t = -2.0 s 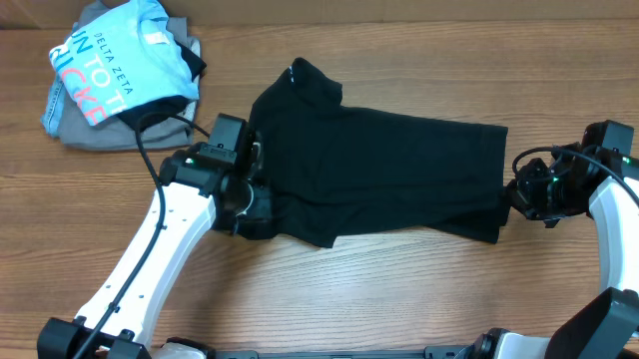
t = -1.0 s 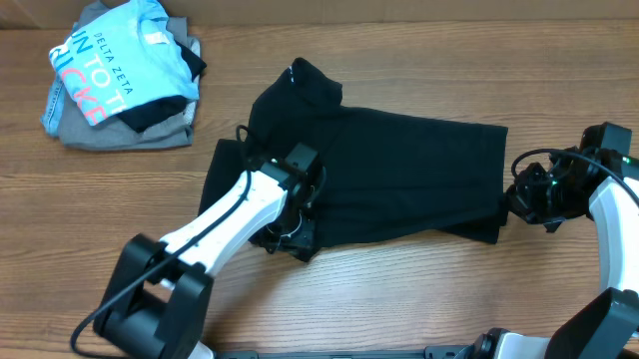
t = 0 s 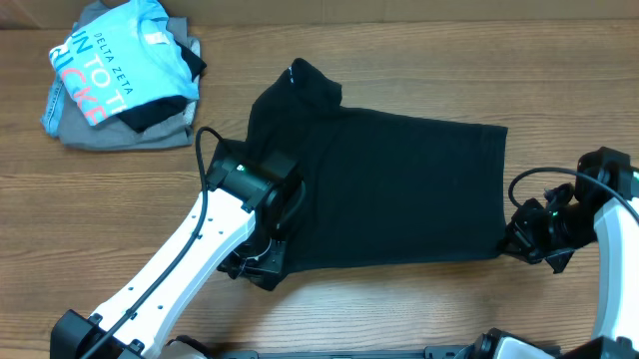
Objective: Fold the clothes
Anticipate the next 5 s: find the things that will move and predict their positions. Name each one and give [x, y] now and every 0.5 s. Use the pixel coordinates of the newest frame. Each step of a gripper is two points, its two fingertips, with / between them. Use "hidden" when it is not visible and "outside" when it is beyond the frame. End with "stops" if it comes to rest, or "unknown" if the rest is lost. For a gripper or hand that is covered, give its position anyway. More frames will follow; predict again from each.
robot's left gripper: [252, 277]/[252, 277] [252, 252]/[253, 252] [246, 247]/[247, 247] [260, 203]/[260, 203] [268, 197]/[270, 197] [267, 197]/[270, 198] [266, 199]/[270, 199] [265, 199]/[270, 200] [264, 202]/[269, 203] [269, 185]/[278, 187] [266, 188]/[278, 191]
robot's right gripper: [499, 250]/[500, 250] [505, 244]/[505, 245] [491, 248]/[491, 249] [490, 217]/[495, 222] [478, 207]/[494, 225] [473, 230]/[478, 236] [468, 230]/[481, 245] [472, 239]/[473, 240] [482, 220]/[482, 220] [489, 196]/[489, 196] [482, 208]/[494, 223]

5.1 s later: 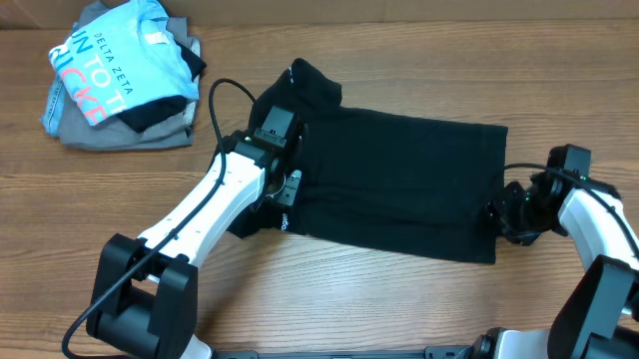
robot's left gripper: [266, 188]/[278, 191] [266, 193]/[274, 196] [261, 207]/[265, 209] [273, 178]/[276, 179] [256, 176]/[291, 186] [279, 190]/[279, 190] [276, 162]/[305, 172] [303, 176]/[303, 176] [280, 173]/[302, 179] [263, 180]/[285, 186] [274, 171]/[274, 171]
robot's right gripper: [480, 212]/[492, 227] [479, 230]/[479, 230] [488, 235]/[488, 235] [490, 202]/[491, 202] [480, 192]/[491, 210] [474, 204]/[487, 221] stops

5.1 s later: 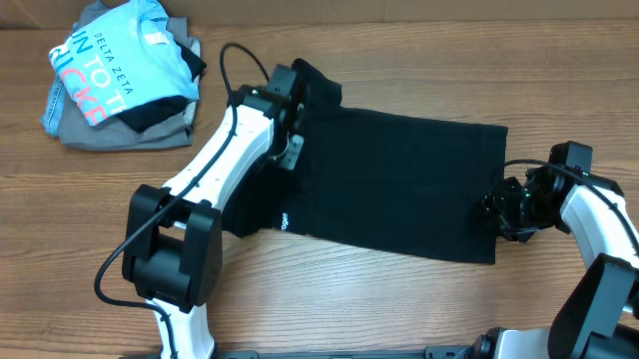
robot's left gripper: [273, 158]/[274, 159] [252, 138]/[288, 150] [288, 162]/[316, 173] [302, 175]/[302, 175] [276, 152]/[318, 161] [210, 199]/[248, 200] [237, 217]/[238, 217] [222, 211]/[223, 211] [220, 211]/[221, 211] [199, 209]/[220, 209] [216, 145]/[246, 144]
robot's right gripper: [473, 205]/[486, 222] [473, 204]/[486, 222] [473, 205]/[486, 223] [473, 205]/[486, 223] [472, 206]/[486, 223] [503, 220]/[515, 244] [505, 222]/[517, 246] [480, 237]/[494, 259] [499, 264]/[499, 264] [499, 255]/[506, 269] [529, 196]/[539, 217]

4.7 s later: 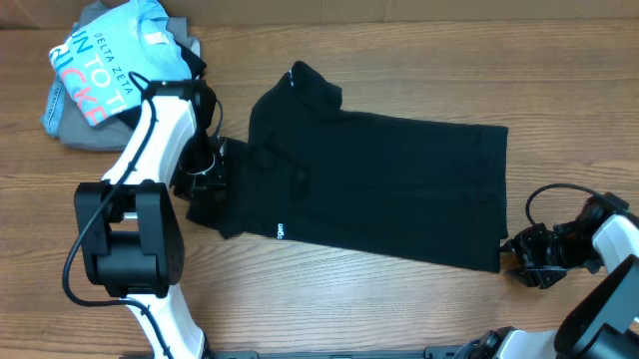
black t-shirt: [353, 181] [353, 181] [353, 181] [354, 181] [354, 181] [354, 181] [354, 181] [346, 191] [343, 204] stops
robot's left gripper: [199, 204]/[222, 204] [238, 110]/[264, 112] [273, 84]/[301, 85] [259, 113]/[291, 113] [215, 142]/[252, 139] [208, 205]/[245, 203] [210, 232]/[239, 228] [204, 249]/[204, 249] [159, 257]/[197, 253] [221, 158]/[265, 154] [252, 74]/[291, 69]
robot's right gripper: [497, 251]/[506, 270] [534, 173]/[544, 193] [504, 170]/[516, 189] [505, 185]/[524, 210] [497, 236]/[512, 266] [487, 255]/[487, 255] [496, 248]/[496, 248] [499, 254]/[499, 255] [503, 245]/[516, 267] [522, 202]/[536, 227] [518, 196]/[531, 220]

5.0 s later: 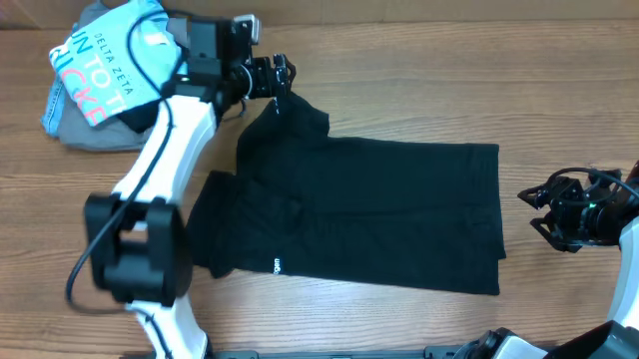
black t-shirt: [342, 207] [342, 207] [342, 207] [343, 208] [343, 209] [343, 209] [343, 209] [344, 211] [341, 229] stops
robot's left gripper: [253, 78]/[291, 72] [278, 103]/[305, 98] [291, 108]/[291, 108] [275, 113]/[278, 113] [270, 136]/[276, 135] [275, 144]/[281, 142] [279, 145]/[286, 143] [277, 161]/[283, 159] [260, 198]/[263, 198] [240, 201]/[270, 200] [268, 193]/[296, 198]
robot's right gripper: [518, 196]/[531, 221] [514, 202]/[527, 227] [514, 204]/[527, 228] [522, 158]/[540, 180] [497, 140]/[516, 157] [494, 138]/[509, 151] [487, 148]/[494, 153] [495, 148]/[495, 148] [521, 204]/[521, 204] [517, 214]/[517, 214] [516, 212]/[516, 213]

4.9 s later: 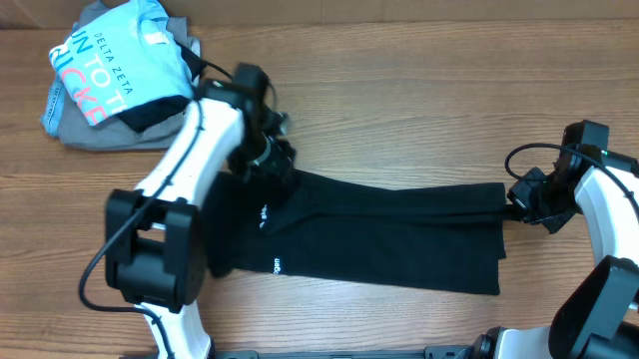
black t-shirt: [341, 232] [341, 233] [341, 233] [341, 233] [341, 234] [341, 235] [341, 237] [341, 238] [341, 238] [326, 239] [306, 238]
robot's left gripper: [263, 177]/[291, 179] [259, 207]/[272, 210] [253, 189]/[270, 193] [258, 195]/[280, 200] [257, 199]/[257, 199] [226, 206]/[226, 207] [213, 245]/[221, 247] [204, 231]/[240, 239] [227, 204]/[239, 203] [209, 230]/[209, 230] [187, 220]/[187, 219]
robot's right gripper: [516, 212]/[516, 213] [516, 212]/[516, 213] [516, 212]/[516, 213] [516, 212]/[516, 213] [516, 212]/[516, 213] [512, 219]/[513, 220] [509, 241]/[518, 250] [503, 224]/[520, 243] [506, 207]/[521, 228] [505, 206]/[520, 227] [477, 203]/[504, 231]

